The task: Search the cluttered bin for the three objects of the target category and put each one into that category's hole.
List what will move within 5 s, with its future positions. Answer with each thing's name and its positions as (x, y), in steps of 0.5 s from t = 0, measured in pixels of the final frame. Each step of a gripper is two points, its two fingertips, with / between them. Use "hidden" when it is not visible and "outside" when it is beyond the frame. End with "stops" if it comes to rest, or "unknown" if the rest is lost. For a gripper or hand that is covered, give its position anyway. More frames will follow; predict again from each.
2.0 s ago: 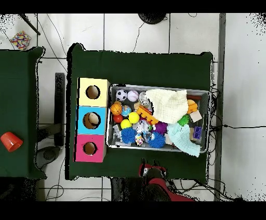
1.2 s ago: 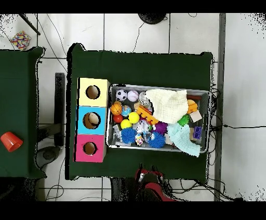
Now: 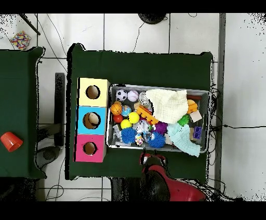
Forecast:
gripper: (148, 149)/(156, 150) (148, 140)/(156, 141) (148, 130)/(156, 132) (147, 119)/(155, 121) (148, 111)/(156, 112) (146, 113)/(154, 114) (145, 115)/(152, 116) (141, 114)/(149, 115) (143, 117)/(151, 119) (140, 125)/(147, 126) (140, 126)/(147, 128)

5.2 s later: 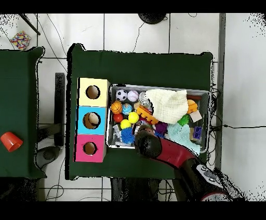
crumpled clear plastic wrapper: (142, 127) (142, 127) (142, 127) (142, 127) hidden hidden hidden hidden (131, 139) (122, 141) (113, 143)
gripper: (140, 126)/(147, 127) (139, 124)/(147, 126) (139, 125)/(147, 126) (139, 124)/(147, 126) (143, 124)/(144, 124) (143, 124)/(144, 124) (143, 124)/(143, 124) (142, 130)/(142, 130) (135, 136)/(136, 136) (127, 138)/(127, 138) (116, 142)/(116, 142)

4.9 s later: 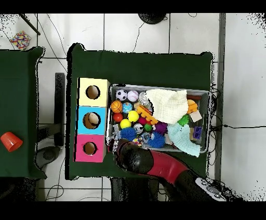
crumpled clear plastic wrapper: (115, 142) (107, 145) (103, 145) (100, 143) stops
gripper: (118, 141)/(118, 141) (109, 145)/(109, 145) (106, 144)/(106, 144) (101, 144)/(101, 144) (95, 142)/(95, 142) (94, 140)/(94, 140) (93, 140)/(93, 140) (93, 140)/(93, 140) (93, 140)/(93, 140) (94, 142)/(94, 142) (96, 146)/(96, 146)

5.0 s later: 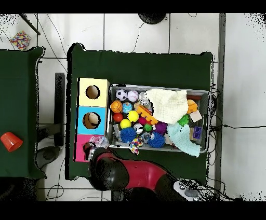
gripper: (96, 146)/(96, 146) (98, 147)/(98, 147) (98, 147)/(98, 147) (99, 146)/(99, 146) (100, 147)/(100, 147) (100, 147)/(104, 148) (98, 147)/(107, 148) stops

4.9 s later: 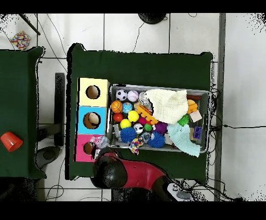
crumpled clear plastic wrapper: (100, 143) (100, 143) (100, 143) (100, 143) (105, 140) (113, 134) stops
gripper: (100, 147)/(108, 148) (100, 147)/(108, 148) (100, 147)/(108, 148) (100, 147)/(108, 148) (107, 144)/(107, 144) (108, 138)/(108, 138) (107, 137)/(107, 137) (107, 141)/(107, 141) (108, 145)/(108, 145) stops

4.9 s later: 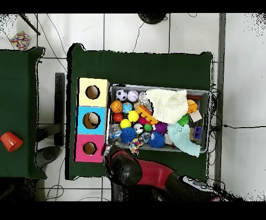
gripper: (109, 145)/(109, 145) (111, 142)/(111, 142) (114, 139)/(114, 139) (115, 138)/(117, 139) (114, 138)/(121, 140) (115, 139)/(122, 141) (113, 143)/(120, 145) (112, 142)/(119, 144) stops

